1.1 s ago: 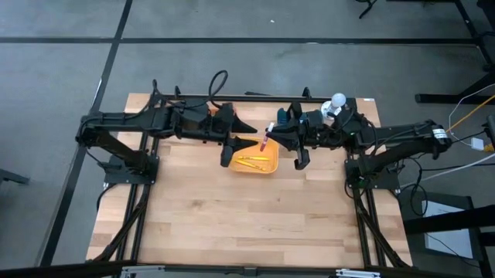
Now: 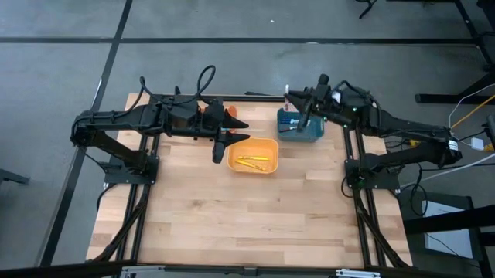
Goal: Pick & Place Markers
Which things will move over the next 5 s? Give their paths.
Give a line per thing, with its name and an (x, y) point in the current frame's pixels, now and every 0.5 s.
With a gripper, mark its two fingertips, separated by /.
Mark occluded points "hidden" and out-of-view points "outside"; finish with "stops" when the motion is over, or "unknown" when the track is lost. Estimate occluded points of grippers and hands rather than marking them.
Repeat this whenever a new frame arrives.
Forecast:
white marker with pink cap: (287, 98) (300, 88) (310, 82) (304, 95) (302, 109) (305, 119) (303, 122) (301, 125) stops
robot's right gripper: (285, 95)/(286, 93) (302, 73)/(303, 71) (307, 77)/(308, 76) (298, 96)/(299, 94) (295, 108)/(296, 106) (300, 116)/(300, 114) (297, 119)/(298, 118) (295, 121)/(295, 120) (293, 125)/(294, 124) stops

